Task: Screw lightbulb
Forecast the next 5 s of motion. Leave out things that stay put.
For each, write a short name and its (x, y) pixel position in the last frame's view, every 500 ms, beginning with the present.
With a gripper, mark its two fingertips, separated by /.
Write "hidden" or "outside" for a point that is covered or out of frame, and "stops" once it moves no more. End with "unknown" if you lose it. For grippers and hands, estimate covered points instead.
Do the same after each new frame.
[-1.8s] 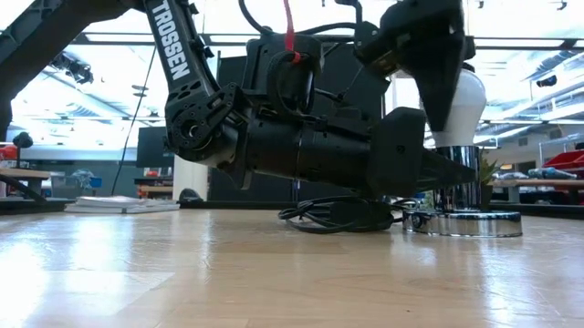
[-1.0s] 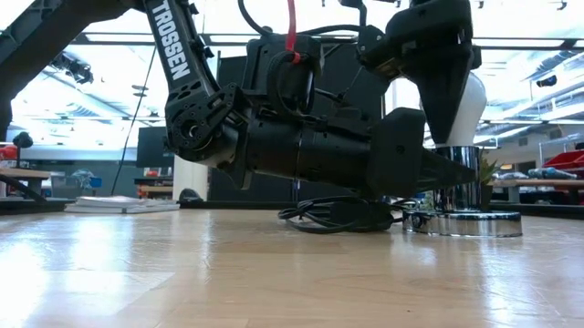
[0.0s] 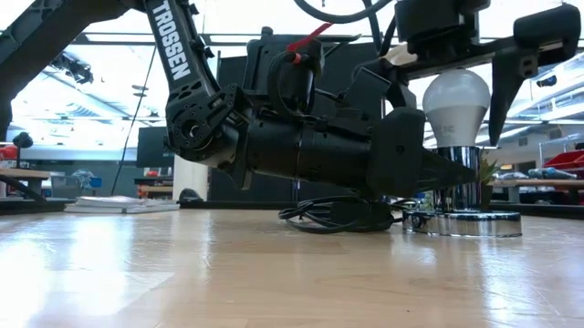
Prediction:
robot's right gripper: (494, 147)/(415, 153) (479, 148)/(424, 152) (467, 146)/(427, 154) (441, 146)/(441, 155) (452, 142)/(463, 154) (467, 141)/(460, 152) (492, 144)/(431, 152) (476, 136)/(403, 142) (438, 128)/(429, 143) (441, 137)/(456, 145) (450, 136)/(448, 145)

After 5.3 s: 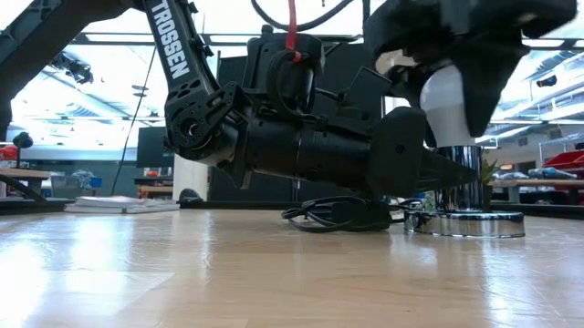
robot's right gripper: (477, 134)/(437, 145) (484, 141)/(424, 143) (482, 130)/(439, 149) (458, 118)/(439, 133) (453, 122)/(444, 145) (439, 128)/(444, 146) (442, 132)/(444, 149) (452, 133)/(441, 147) (470, 141)/(421, 143) (462, 149)/(409, 139) (497, 137)/(427, 141)

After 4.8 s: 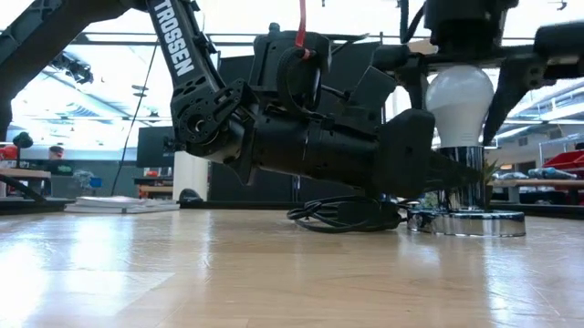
robot's left gripper: (453, 182)/(473, 183) (452, 183)/(472, 183) (451, 183)/(471, 183) (449, 186)/(469, 187) (450, 187)/(470, 188) (449, 188)/(469, 188) (442, 192)/(463, 190) stops
robot's right gripper: (483, 144)/(419, 139) (473, 136)/(439, 149) (447, 133)/(466, 152) (484, 137)/(486, 151) (534, 109)/(520, 113) (508, 142)/(496, 152) (468, 127)/(458, 137) (481, 154)/(480, 157) (467, 125)/(459, 133) (488, 166)/(483, 164) (459, 142)/(452, 144)

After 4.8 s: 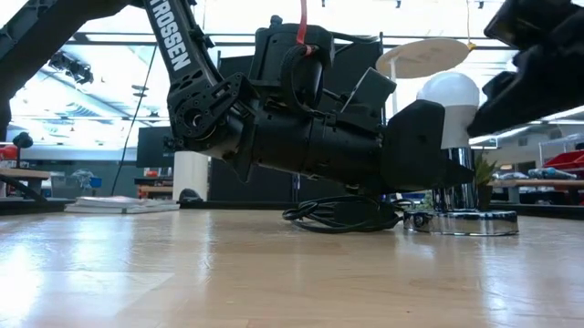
white light bulb: (451, 113) (451, 113) (452, 112) (450, 113) (448, 114) (447, 114) (437, 113) (420, 118) hidden (511, 199) (547, 202)
robot's left gripper: (443, 194)/(464, 193) (443, 194)/(464, 193) (443, 194)/(465, 193) (442, 194)/(464, 192) (443, 194)/(464, 193) (443, 194)/(465, 192) (443, 195)/(465, 193) (435, 202)/(470, 203) (436, 190)/(472, 191) (429, 181)/(462, 181) (423, 181)/(458, 179)
robot's right gripper: (469, 133)/(456, 138) (483, 166)/(479, 166) (462, 131)/(451, 136) (465, 155)/(460, 153) (485, 155)/(471, 156) (464, 148)/(456, 147) (493, 151)/(478, 151) (491, 142)/(476, 145) (491, 144)/(478, 147) (513, 171)/(500, 170) (551, 193)/(531, 188)

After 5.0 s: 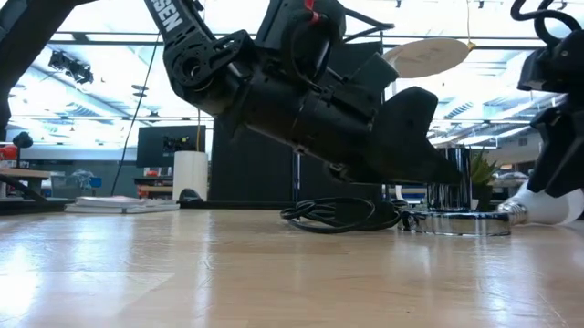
white light bulb: (547, 202) (560, 205) stops
robot's left gripper: (423, 181)/(458, 179) (403, 168)/(433, 168) (399, 157)/(428, 155) (385, 118)/(410, 110) (330, 94)/(338, 81) (254, 101)/(253, 88) (209, 113)/(206, 104) (189, 146)/(187, 142) stops
robot's right gripper: (551, 193)/(531, 188) (539, 194)/(522, 187) (540, 195)/(522, 188) (517, 165)/(501, 163) (549, 140)/(525, 146) outside/(556, 94) outside/(564, 82) outside outside outside outside

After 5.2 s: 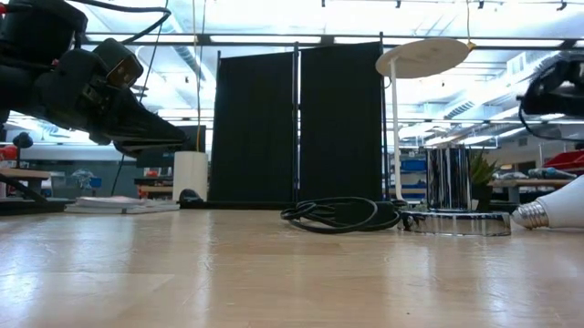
robot's left gripper: (191, 145)/(189, 141) (191, 145)/(189, 141) (190, 145)/(188, 142) (190, 146)/(188, 142) (183, 143)/(180, 139) (154, 113)/(148, 109) (121, 122)/(111, 118) (117, 96)/(106, 92) (125, 35)/(116, 28) stops

